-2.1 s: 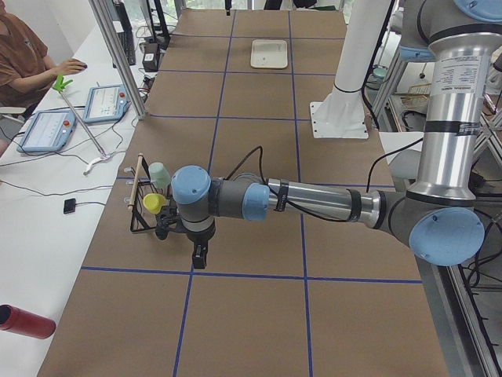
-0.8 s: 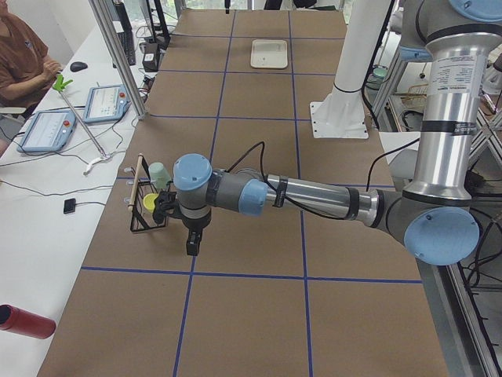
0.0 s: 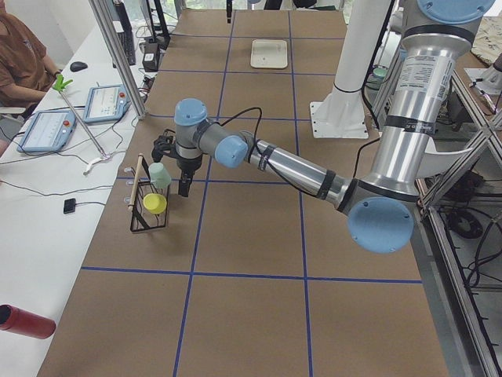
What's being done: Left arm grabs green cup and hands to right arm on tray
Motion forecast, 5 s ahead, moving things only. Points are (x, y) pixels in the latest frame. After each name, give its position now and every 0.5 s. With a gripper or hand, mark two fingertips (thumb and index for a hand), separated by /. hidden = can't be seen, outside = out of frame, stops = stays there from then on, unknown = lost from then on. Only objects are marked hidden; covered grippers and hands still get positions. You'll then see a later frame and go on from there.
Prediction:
pale green cup: (160, 175) (160, 175) (160, 175) (160, 175) (160, 175) (160, 175) (160, 175) (159, 170) (158, 160) (171, 139) (195, 110)
left gripper: (183, 196)/(185, 190) (168, 182)/(170, 176) (158, 172)/(160, 167) (157, 174)/(160, 168) (156, 175)/(159, 169) (155, 175)/(157, 169) (153, 176)/(155, 170) (151, 171)/(154, 165) (150, 161)/(153, 155) (166, 140)/(167, 134) (193, 113)/(192, 106)
right gripper: (229, 23)/(229, 20) (229, 25)/(229, 22) (229, 26)/(229, 24) (229, 27)/(229, 25) (229, 27)/(229, 25) (229, 28)/(229, 25) (229, 29)/(229, 26) (229, 30)/(229, 27) (230, 30)/(230, 28) (227, 35)/(227, 32) (223, 42)/(223, 39)

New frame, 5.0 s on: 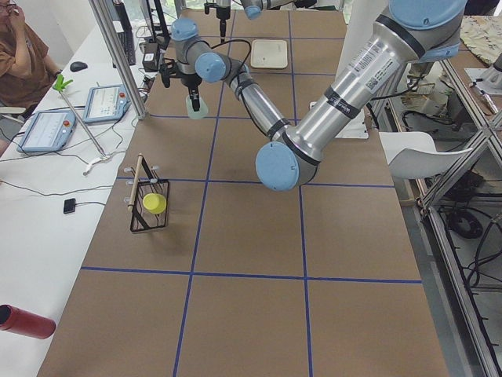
pale green cup: (197, 108) hidden hidden hidden hidden (252, 25) (256, 25) (260, 26) stops
left gripper: (196, 110)/(195, 103) (211, 80)/(210, 74) (226, 52)/(226, 47) (233, 45)/(235, 41) (240, 38)/(243, 35) (248, 31)/(251, 29) (253, 30)/(257, 28) (257, 31)/(262, 29) (259, 31)/(264, 30) stops
right gripper: (223, 43)/(223, 40) (227, 42)/(227, 39) (232, 41)/(232, 38) (237, 36)/(239, 33) (242, 31)/(246, 28) (248, 26)/(253, 24) (252, 25)/(259, 23) (255, 24)/(264, 24) stops

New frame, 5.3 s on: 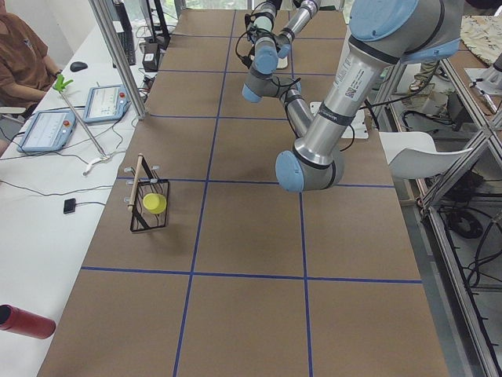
pale green cup: (264, 25) (262, 26) (255, 31) (245, 40) (235, 48) (236, 51) (247, 48) (258, 46) (263, 46) (267, 47) (268, 47)
left gripper: (260, 31)/(268, 31) (257, 34)/(267, 33) (254, 41)/(263, 40) (250, 52)/(257, 50) (246, 64)/(251, 61) (241, 74)/(245, 70) (235, 84)/(238, 79) (229, 93)/(231, 88) (228, 96)/(230, 91) (226, 98)/(229, 94) (225, 103)/(229, 99)
right gripper: (260, 24)/(267, 24) (258, 24)/(266, 24) (253, 29)/(259, 28) (245, 37)/(248, 35) (238, 44)/(238, 42) (239, 47)/(238, 43) (249, 44)/(248, 41) (258, 42)/(259, 39) (263, 42)/(263, 39) (267, 43)/(267, 40) (266, 40)/(266, 36)

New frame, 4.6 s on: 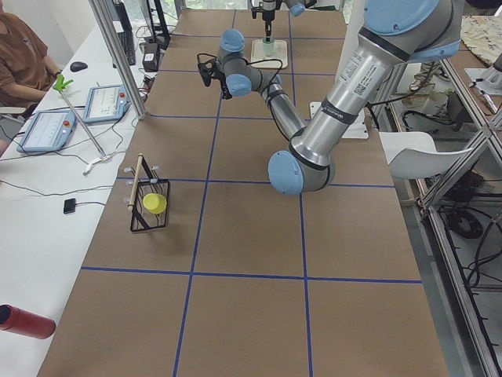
left gripper: (226, 99)/(229, 95) (225, 104)/(228, 100) (223, 127)/(226, 122) (221, 152)/(224, 147) (222, 196)/(224, 191) (223, 243)/(225, 237) (224, 272)/(226, 267) (225, 276)/(226, 269) stops
right gripper: (268, 43)/(268, 40) (265, 38)/(265, 35) (257, 32)/(257, 29) (247, 26)/(248, 23) (245, 23)/(246, 20) (244, 20)/(244, 18) (244, 19)/(244, 17) (245, 20)/(245, 17) (246, 19)/(246, 16) stops

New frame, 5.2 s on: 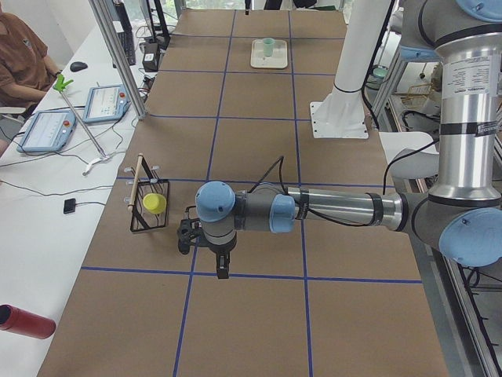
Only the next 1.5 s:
person's right-side hand: (56, 71)/(61, 74) (54, 72)/(56, 76) (52, 73)/(51, 78) (51, 73)/(49, 79)

